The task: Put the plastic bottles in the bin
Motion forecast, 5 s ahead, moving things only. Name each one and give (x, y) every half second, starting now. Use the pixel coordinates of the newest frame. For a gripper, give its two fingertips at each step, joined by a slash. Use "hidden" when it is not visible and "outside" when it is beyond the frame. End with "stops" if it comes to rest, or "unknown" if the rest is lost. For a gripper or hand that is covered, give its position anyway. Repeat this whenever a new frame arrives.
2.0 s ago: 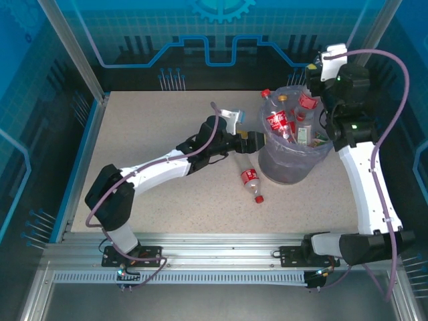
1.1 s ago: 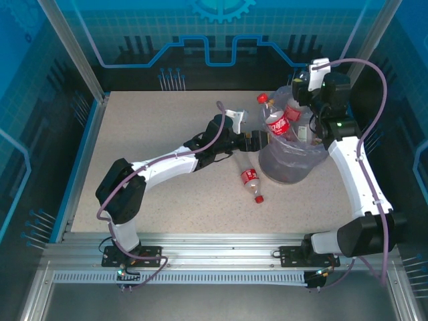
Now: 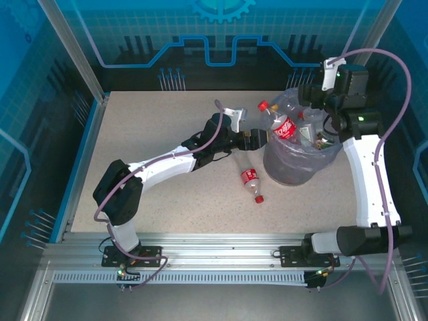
small red-label cola bottle: (248, 173) (248, 173) (248, 173) (248, 173) (248, 173) (248, 173) (250, 172) (251, 170) (250, 168) (249, 166) (252, 166)
large cola bottle with red cap: (284, 128) (284, 128) (290, 121) (297, 118) (305, 116) stops
robot's left gripper: (249, 134)/(267, 136) (249, 135)/(267, 136) (248, 135)/(266, 137) (247, 136)/(265, 137) (229, 146)/(248, 147) (223, 162)/(243, 160) (225, 171)/(245, 168) (232, 167)/(248, 163) (232, 164)/(245, 160) (225, 165)/(241, 161) (238, 169)/(258, 167)
robot's right gripper: (305, 89)/(332, 87) (262, 117)/(287, 107) (274, 108)/(296, 103) (280, 109)/(304, 107) (293, 102)/(319, 102) (289, 109)/(310, 109) (296, 91)/(323, 91) (299, 104)/(317, 104) (295, 105)/(311, 105) (300, 101)/(324, 99) (299, 106)/(323, 105)

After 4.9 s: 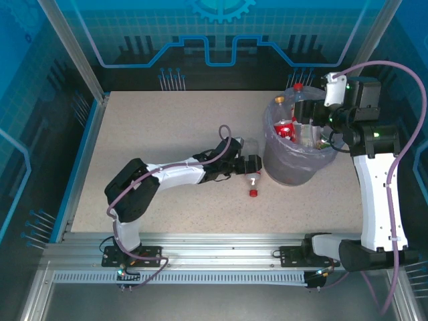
small red-label cola bottle: (252, 166) (255, 165) (248, 165) (226, 148) (223, 145) (224, 143) (224, 142) (247, 106) (317, 95) (334, 114) (323, 129)
robot's left gripper: (238, 166)/(258, 164) (243, 174)/(262, 172) (242, 174)/(255, 173) (221, 158)/(232, 159) (216, 156)/(225, 159) (220, 151)/(229, 155) (220, 151)/(231, 156) (215, 145)/(229, 151) (226, 140)/(241, 143) (256, 128)/(272, 129) (261, 127)/(278, 127)
robot's right gripper: (299, 106)/(323, 105) (299, 108)/(324, 106) (297, 110)/(322, 109) (261, 119)/(283, 111) (228, 116)/(251, 113) (219, 117)/(236, 117) (220, 117)/(232, 116) (239, 86)/(251, 84) (348, 52)/(368, 52) (336, 89)/(352, 90) (318, 106)/(332, 105)

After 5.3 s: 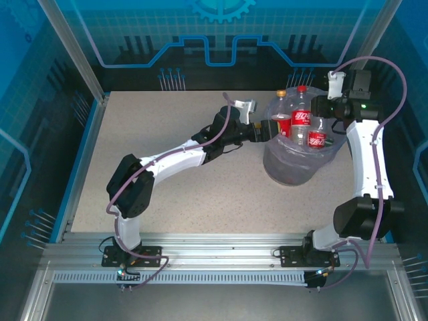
gray bin with plastic liner: (304, 135) (304, 135) (304, 135) (296, 133) (253, 131) (232, 134) (226, 135) stops
small red-label cola bottle: (318, 132) (322, 135) (322, 136) (314, 131) (273, 126) (251, 128) (244, 129) stops
large cola bottle with red cap: (301, 119) (301, 120) (302, 119) (292, 117) (248, 116) (227, 120) (222, 121) stops
large bottle with yellow cap: (282, 122) (282, 122) (282, 120) (272, 118) (228, 118) (207, 126) (203, 127) stops
robot's left gripper: (262, 127)/(279, 127) (262, 127)/(279, 127) (262, 127)/(279, 127) (257, 125)/(274, 124) (219, 122)/(237, 119) (190, 131)/(211, 129) (172, 117)/(196, 119) (124, 155)/(148, 150) (127, 158)/(149, 153) (138, 152)/(160, 150) (138, 148)/(160, 147)
robot's right gripper: (315, 106)/(328, 105) (317, 99)/(341, 100) (337, 113)/(356, 122) (321, 108)/(333, 116) (275, 104)/(286, 108) (245, 104)/(257, 107) (273, 90)/(292, 94) (290, 146)/(313, 149) (282, 153)/(305, 152) (279, 151)/(302, 150) (279, 151)/(302, 149)

